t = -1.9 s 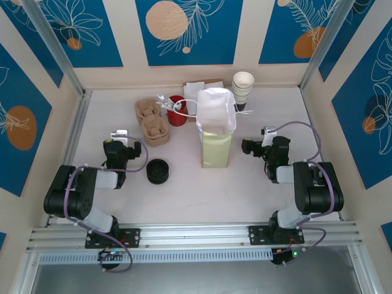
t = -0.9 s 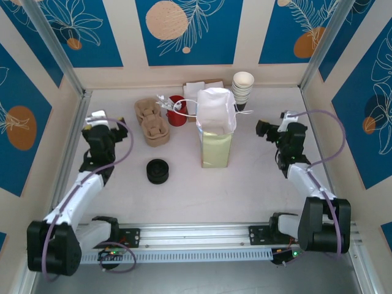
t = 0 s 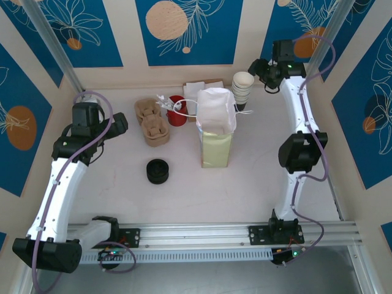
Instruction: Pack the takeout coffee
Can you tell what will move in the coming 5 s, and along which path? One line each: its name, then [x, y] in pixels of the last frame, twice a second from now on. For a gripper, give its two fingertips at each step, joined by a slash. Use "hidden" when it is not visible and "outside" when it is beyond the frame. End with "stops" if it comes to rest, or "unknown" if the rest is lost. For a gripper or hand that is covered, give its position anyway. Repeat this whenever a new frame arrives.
green paper cup: [243, 83] [243, 83] [243, 83] [242, 80] [252, 67] [263, 72] [258, 130] [238, 166] [218, 180] [207, 185] [200, 186]
robot's left gripper: [96, 129]/[120, 120] [98, 131]/[122, 122] [100, 132]/[123, 124] [100, 133]/[124, 125] [100, 130]/[123, 122] [105, 129]/[128, 121] [114, 130]/[137, 125] [119, 142]/[141, 137] [127, 157]/[146, 151] [135, 159]/[153, 154] [136, 165]/[153, 161]
robot's right gripper: [254, 71]/[266, 79] [252, 74]/[261, 79] [251, 80]/[255, 82] [252, 79]/[253, 79] [258, 67]/[258, 67] [287, 71]/[287, 72] [287, 135]/[287, 135] [251, 163]/[251, 163] [229, 177]/[229, 177] [219, 179]/[219, 179] [211, 180]/[211, 180]

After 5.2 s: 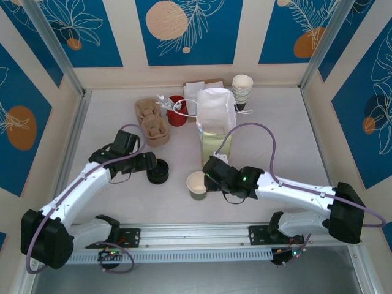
black cup lid: [157, 169] [157, 169] [157, 169] [157, 169] [157, 169] [158, 169] [159, 168] [163, 162] [175, 158] [194, 164] [199, 164]
robot's left gripper: [135, 166]/[152, 162] [138, 166]/[153, 163] [141, 166]/[152, 164] [145, 165]/[154, 164] [145, 165]/[153, 165] [146, 166]/[152, 166] [148, 166]/[151, 166] [149, 161]/[152, 161] [165, 158]/[168, 158] [182, 161]/[185, 162] [187, 160]/[190, 161]
robot's right gripper: [208, 179]/[211, 179] [204, 173]/[214, 173] [215, 163]/[224, 163] [218, 161]/[226, 162] [216, 153]/[223, 155] [215, 149]/[222, 151] [220, 152]/[227, 154] [215, 157]/[222, 159] [200, 165]/[211, 166] [203, 162]/[214, 164] [207, 162]/[215, 164]

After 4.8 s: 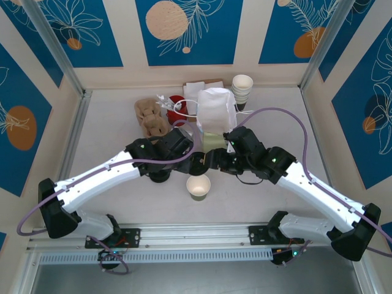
black cup lid: [197, 164] [201, 164] [209, 163] [219, 172] [224, 176] [224, 177] [224, 178] [224, 178] [224, 177] [223, 176] [214, 176]
robot's left gripper: [186, 160]/[188, 161] [189, 161]/[192, 162] [190, 155]/[203, 161] [197, 153]/[204, 169] [210, 167]/[210, 182] [215, 172]/[213, 184] [216, 175]/[214, 184] [216, 179]/[215, 183] [216, 178]/[216, 181] [214, 176]/[214, 177] [205, 176]/[205, 177]
robot's right gripper: [206, 161]/[217, 164] [209, 163]/[212, 164] [217, 163]/[217, 164] [229, 175]/[230, 175] [233, 179]/[233, 179] [232, 180]/[232, 180] [231, 181]/[231, 181] [232, 181]/[233, 181] [231, 176]/[238, 178] [236, 168]/[244, 172] [236, 167]/[243, 168]

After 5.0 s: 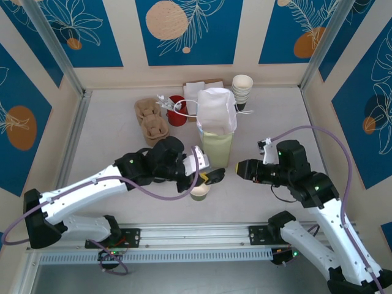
black cup lid: [214, 176] [204, 170] [198, 176] [198, 179] [197, 182] stops
robot's left gripper: [205, 176]/[206, 177] [196, 170]/[196, 170] [190, 173]/[190, 173] [188, 178]/[188, 178] [189, 180]/[190, 180] [187, 179]/[190, 179] [186, 181]/[190, 180] [185, 183]/[190, 182] [184, 184]/[191, 184] [187, 185]/[194, 186] [185, 184]/[194, 186]
robot's right gripper: [236, 167]/[243, 168] [227, 171]/[233, 172] [222, 173]/[227, 175] [215, 176]/[220, 178] [210, 177]/[216, 179] [209, 177]/[215, 180] [208, 178]/[214, 181] stops

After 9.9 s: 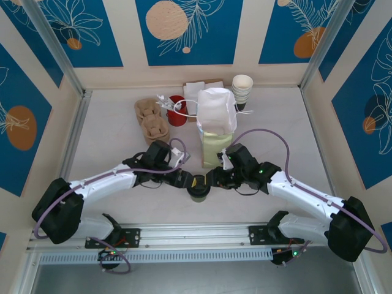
robot's left gripper: [189, 181]/[194, 183] [188, 181]/[194, 183] [188, 177]/[195, 179] [185, 169]/[194, 172] [171, 134]/[182, 137] [151, 105]/[165, 106] [150, 98]/[164, 97] [153, 101]/[167, 99] [133, 115]/[145, 110] [137, 127]/[145, 123] [142, 131]/[147, 128]
robot's right gripper: [206, 181]/[212, 182] [206, 181]/[212, 182] [206, 179]/[213, 180] [205, 173]/[213, 174] [211, 155]/[219, 155] [235, 117]/[243, 118] [243, 98]/[250, 101] [233, 95]/[240, 99] [229, 92]/[236, 96] stops

